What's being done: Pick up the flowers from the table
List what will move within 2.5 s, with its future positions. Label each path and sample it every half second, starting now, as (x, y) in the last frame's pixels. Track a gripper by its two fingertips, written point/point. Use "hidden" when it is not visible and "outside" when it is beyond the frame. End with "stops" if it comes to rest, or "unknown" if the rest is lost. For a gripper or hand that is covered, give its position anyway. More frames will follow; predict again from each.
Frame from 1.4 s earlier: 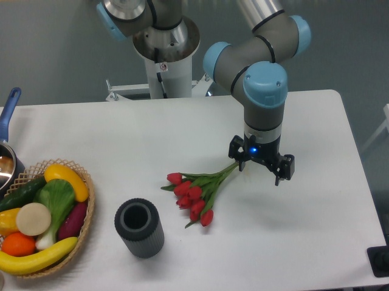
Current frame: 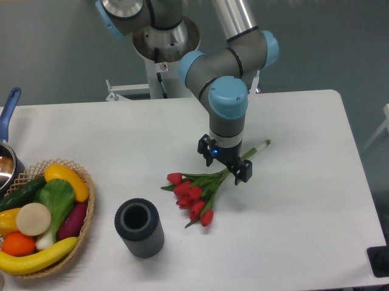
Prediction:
bunch of red tulips: (205, 185) (205, 185) (206, 185) (212, 187) (224, 191) (233, 193)
gripper: (235, 182)/(210, 164) (234, 183)/(209, 166) (219, 181)/(216, 179) (219, 180)/(219, 180) (241, 179)/(241, 179) (245, 180)/(245, 180)

